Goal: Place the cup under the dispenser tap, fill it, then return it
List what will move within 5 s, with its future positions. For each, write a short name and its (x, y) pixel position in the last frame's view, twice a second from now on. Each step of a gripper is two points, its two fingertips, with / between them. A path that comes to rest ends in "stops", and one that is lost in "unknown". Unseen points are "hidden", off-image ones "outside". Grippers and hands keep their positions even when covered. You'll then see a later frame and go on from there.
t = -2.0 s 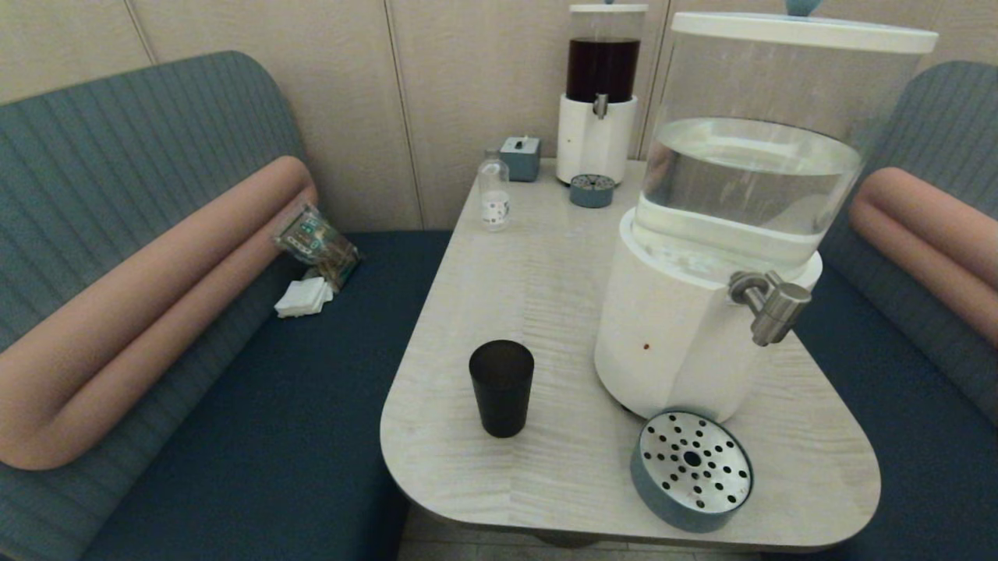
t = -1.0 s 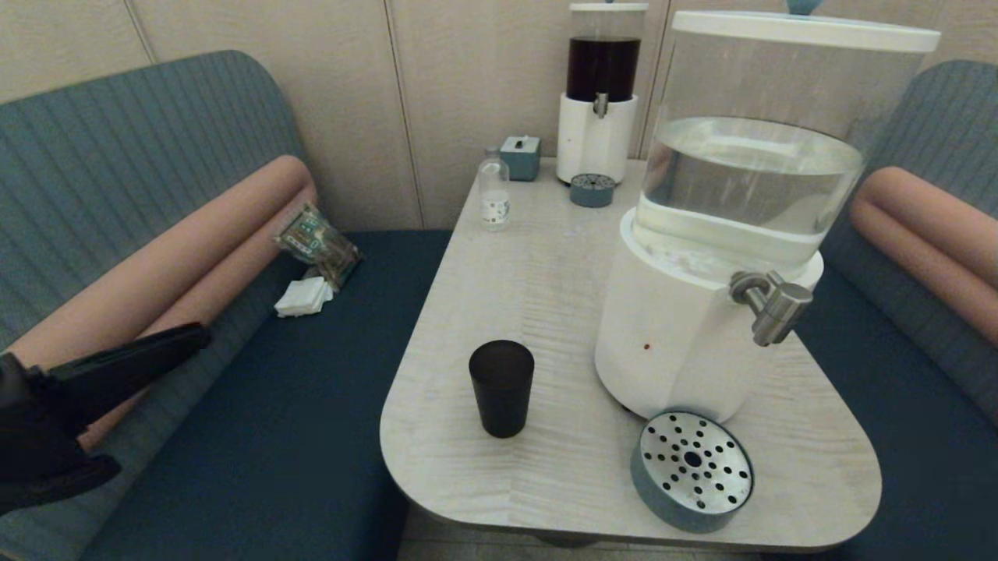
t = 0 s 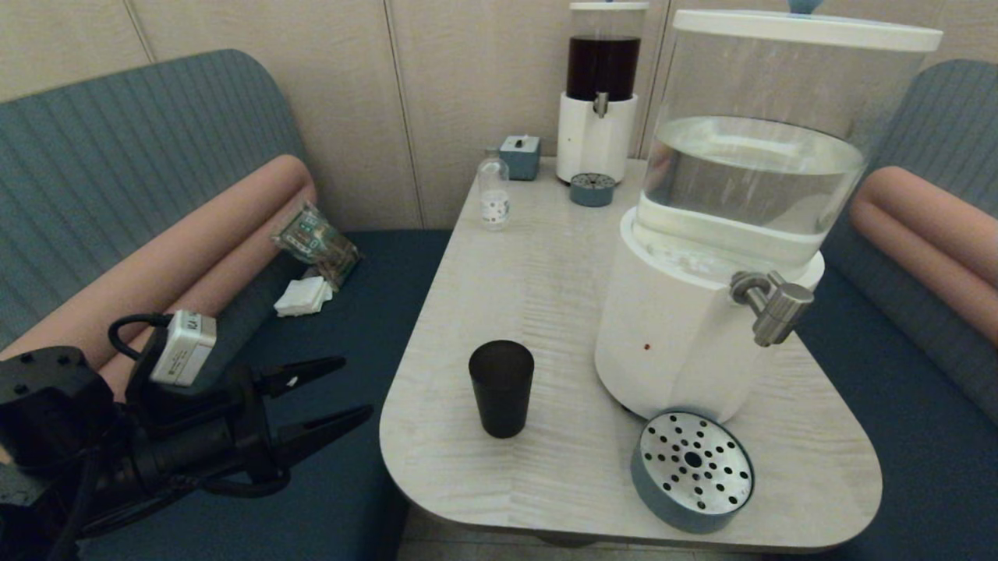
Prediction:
black cup: (502, 388) (502, 388) (502, 388) (502, 388) (502, 388) (502, 388) (502, 386) (502, 381) (502, 376) (514, 382) (567, 397)
robot's left gripper: (340, 356)/(365, 402) (352, 346)/(380, 391) (363, 331)/(393, 374) (406, 351)/(429, 398) (437, 360)/(457, 407) (481, 366)/(500, 417) (503, 358)/(524, 409) (506, 349)/(530, 397) (512, 359)/(529, 389) (517, 361)/(534, 390) (579, 375)/(606, 415)

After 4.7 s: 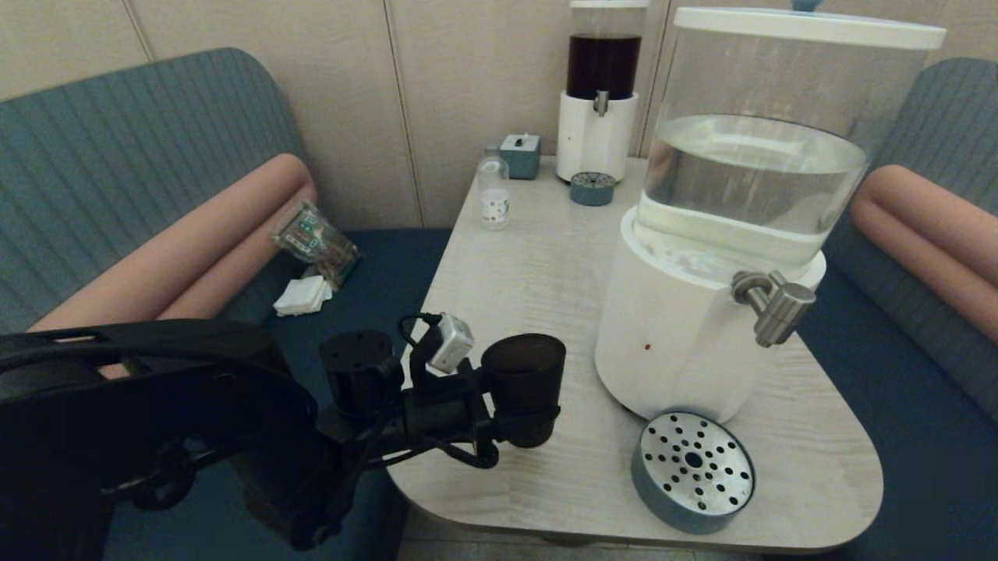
black cup: (524, 388) (598, 389) (651, 388) (677, 399) (691, 412) (700, 415) (703, 413) (706, 414) (711, 416) stops
robot's left gripper: (537, 369)/(557, 403) (609, 363)/(640, 404) (655, 365)/(688, 407) (688, 381)/(723, 423) (696, 388)/(730, 428) (698, 388)/(732, 428) (699, 390)/(731, 429) (695, 395)/(740, 450) (694, 393)/(747, 458) (689, 395)/(746, 464) (675, 396)/(733, 465)

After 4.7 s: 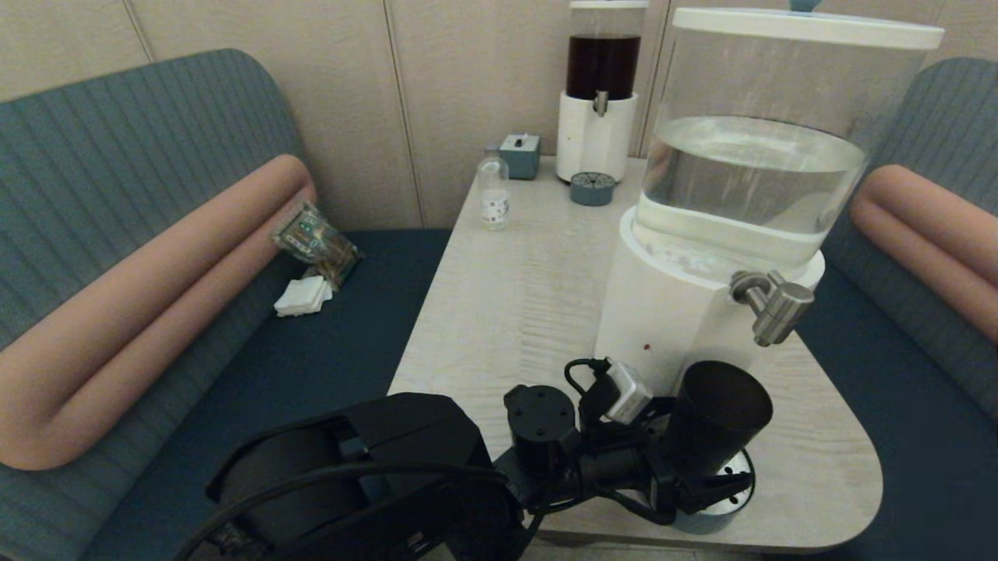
robot's left gripper: (685, 396)/(742, 466) (671, 398)/(729, 469) (629, 409)/(688, 483) (621, 401)/(669, 460) (650, 422)/(651, 424) (658, 421)/(659, 422) (658, 426)/(659, 427) (666, 421)/(668, 422) (671, 425)/(673, 426) (676, 423)/(677, 424) (662, 435)/(663, 437)

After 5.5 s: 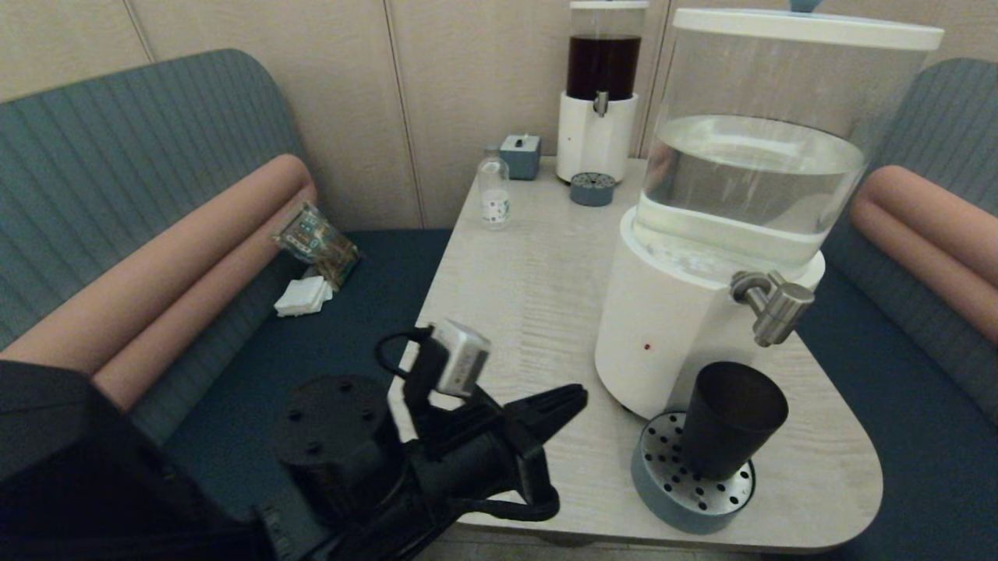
robot's left gripper: (578, 387)/(580, 388) (228, 232)/(229, 232) outside outside outside outside stops
robot's right gripper: outside outside outside outside outside outside outside outside outside (959, 205)/(960, 206) (817, 224)/(818, 224)

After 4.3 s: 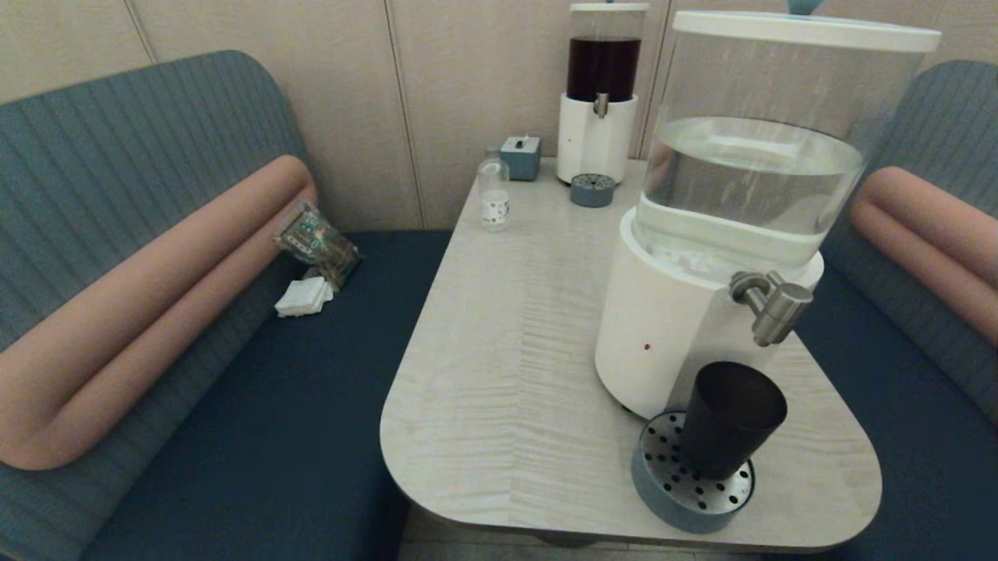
robot's right gripper: outside (839, 211)/(840, 212) (808, 238)/(809, 239) (788, 261)/(790, 262) (796, 264)/(798, 265) (795, 268)/(797, 268) (781, 275)/(783, 276) (774, 279)/(775, 280) (770, 284)/(771, 284) stops

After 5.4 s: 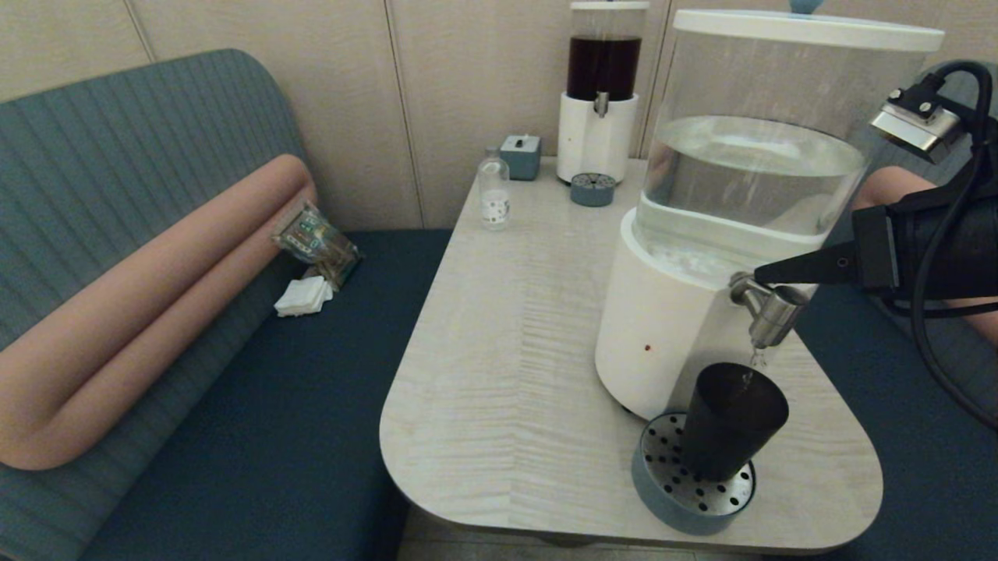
robot's right gripper: (766, 279)/(767, 279) (801, 242)/(802, 242) (927, 255)/(928, 255) outside outside outside outside outside outside stops

